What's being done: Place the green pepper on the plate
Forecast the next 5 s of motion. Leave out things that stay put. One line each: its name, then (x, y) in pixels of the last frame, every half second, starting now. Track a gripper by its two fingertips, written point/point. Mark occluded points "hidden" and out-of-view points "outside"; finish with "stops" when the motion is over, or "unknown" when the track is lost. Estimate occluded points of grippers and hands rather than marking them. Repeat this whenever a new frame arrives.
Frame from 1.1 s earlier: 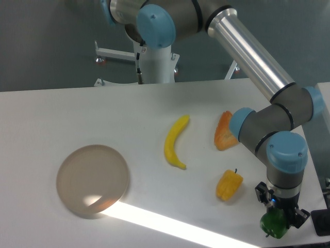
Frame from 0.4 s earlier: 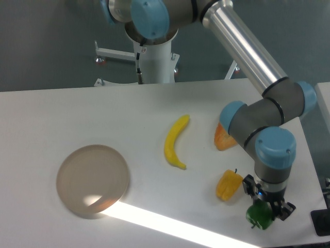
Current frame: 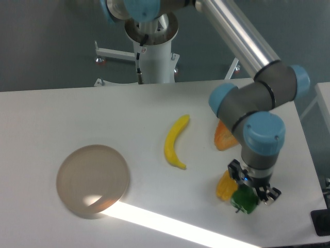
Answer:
green pepper: (248, 196) (212, 173) (159, 168) (122, 173) (101, 174) (95, 174) (94, 175) (93, 176) (92, 176) (94, 176) (95, 175)
gripper: (257, 202)/(246, 193) (220, 174)/(208, 167) (169, 167)/(157, 162) (125, 173)/(114, 168) (102, 174)/(91, 169) (102, 177)/(92, 173) (101, 178)/(91, 173) (99, 178)/(90, 173) (98, 179)/(89, 172) (100, 179)/(88, 172) (104, 181)/(83, 168)

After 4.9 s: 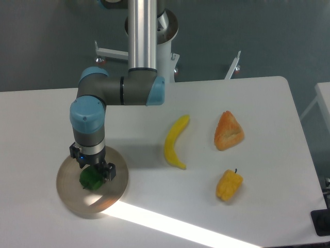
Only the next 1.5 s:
gripper: (104, 181)/(84, 168) (105, 180)/(82, 166) (124, 176)/(98, 164) (189, 175)/(160, 162)

